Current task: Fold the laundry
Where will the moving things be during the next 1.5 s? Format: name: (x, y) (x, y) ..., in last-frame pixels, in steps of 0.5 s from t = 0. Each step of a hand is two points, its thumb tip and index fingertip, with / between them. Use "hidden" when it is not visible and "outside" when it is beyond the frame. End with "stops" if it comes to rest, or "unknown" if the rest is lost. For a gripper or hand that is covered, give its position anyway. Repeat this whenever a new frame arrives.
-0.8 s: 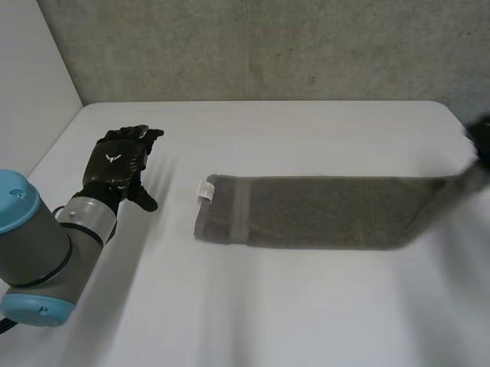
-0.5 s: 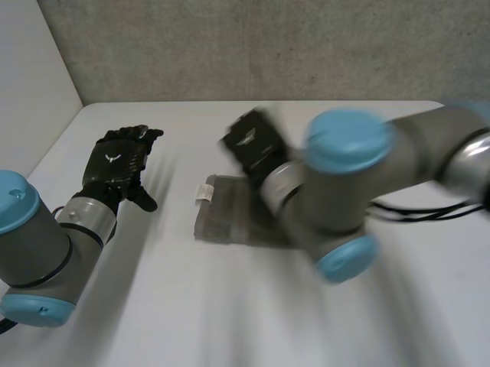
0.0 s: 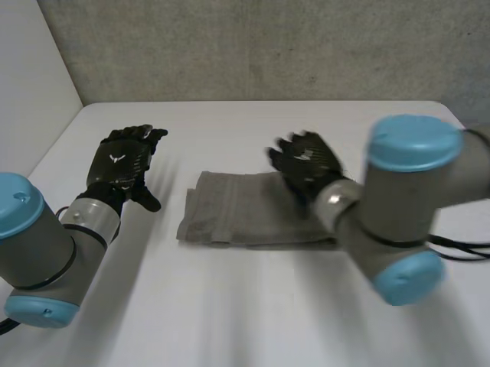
grey towel: (259, 209) (259, 209) (247, 214) (247, 217)
left robot hand: (158, 209)/(166, 132) (164, 212)/(174, 135) (168, 184)/(175, 102) (217, 234)/(222, 165)
right robot hand: (303, 213)/(269, 152) (313, 181)/(298, 155) (262, 207)/(228, 155) (278, 235)/(253, 180)

